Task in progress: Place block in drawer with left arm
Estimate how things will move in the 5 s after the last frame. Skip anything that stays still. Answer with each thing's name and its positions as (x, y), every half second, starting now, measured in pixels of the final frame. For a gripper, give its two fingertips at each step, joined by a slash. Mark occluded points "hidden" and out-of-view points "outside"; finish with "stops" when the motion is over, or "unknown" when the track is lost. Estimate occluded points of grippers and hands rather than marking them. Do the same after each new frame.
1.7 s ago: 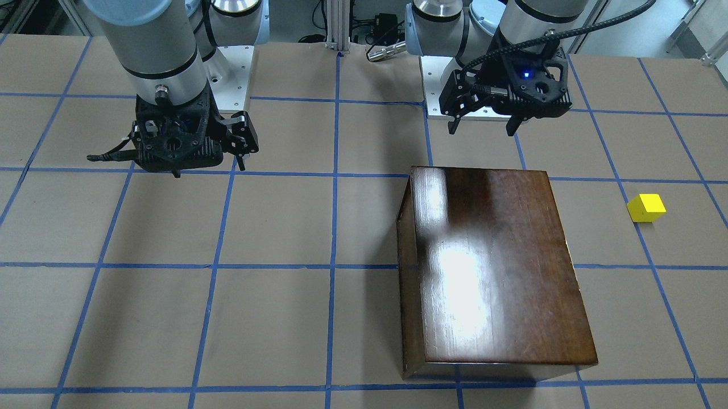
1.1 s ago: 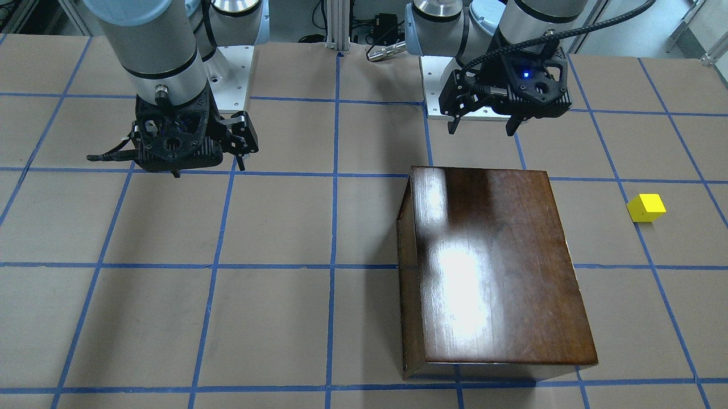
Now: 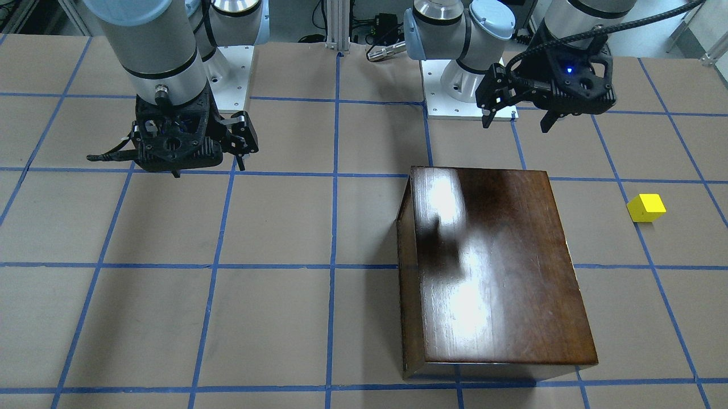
robot's left gripper: (540, 129)/(486, 125) (573, 126)/(519, 122) (615, 121)/(562, 120) (673, 116)/(625, 119) (714, 151)/(667, 154) outside/(686, 212) (684, 255)/(648, 252) (628, 267)/(599, 259) (604, 271)/(575, 259) (590, 274)/(562, 262) (584, 278)/(557, 265)

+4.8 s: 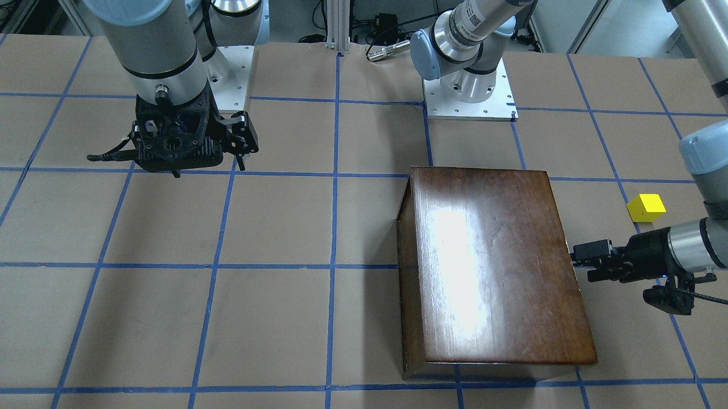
light wooden drawer with dark front: hidden hidden hidden (523, 273) (542, 273) (561, 273) (568, 273) stops
robot's left gripper: (585, 276)/(558, 264) (582, 279)/(556, 267) (587, 279)/(560, 268) (607, 275)/(582, 266) (631, 267)/(607, 260) (646, 261)/(622, 255) (652, 257)/(626, 251) (669, 245)/(640, 239) (686, 202)/(652, 194) (677, 148)/(639, 140) (625, 133)/(581, 129)

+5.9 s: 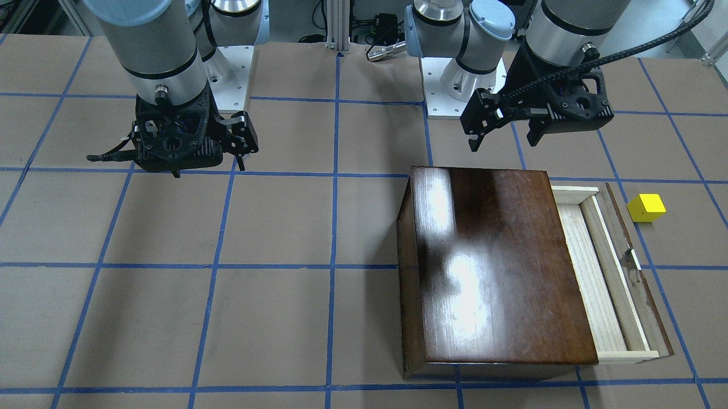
robot's left gripper: (527, 143)/(474, 147) (527, 144)/(473, 148) (572, 143)/(519, 146) (651, 138)/(599, 137) (694, 142)/(648, 130) (712, 153)/(670, 127) (708, 168)/(677, 135) (677, 192)/(657, 159) (665, 207)/(650, 176) (658, 213)/(645, 183) (653, 217)/(640, 187)

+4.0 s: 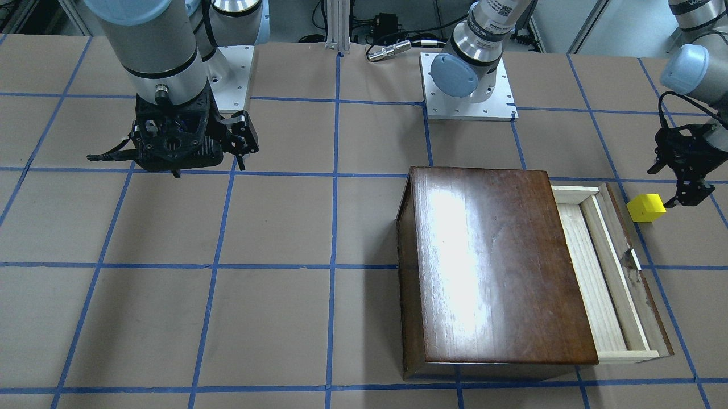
yellow block: (646, 207) (646, 207) (646, 207) (646, 207) (645, 205) (644, 204) (646, 203) (650, 203) (659, 201) (677, 198) (694, 195)
robot's left gripper: (665, 206)/(650, 175) (659, 213)/(645, 182) (653, 217)/(641, 187) (650, 221)/(638, 191) (648, 221)/(636, 193) (644, 217)/(637, 200) (644, 217)/(637, 200) (645, 217)/(638, 200) (663, 215)/(654, 198) (699, 206)/(687, 187) (723, 202)/(707, 181)

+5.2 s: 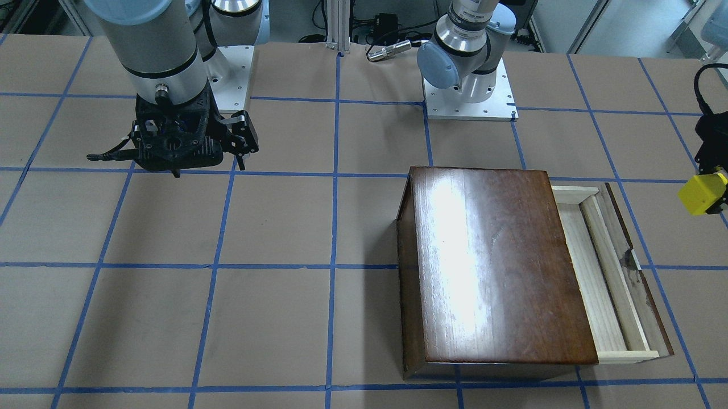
yellow block: (702, 193) (643, 219) (598, 242) (586, 257) stops
robot's left gripper: (707, 213)/(691, 191) (638, 242)/(623, 218) (601, 260)/(589, 236) (586, 274)/(577, 249) (591, 276)/(576, 238) (600, 234)/(582, 194) (595, 167)/(568, 127) (559, 147)/(522, 111) (513, 137)/(467, 111) (490, 125)/(438, 114) (501, 131)/(447, 126)

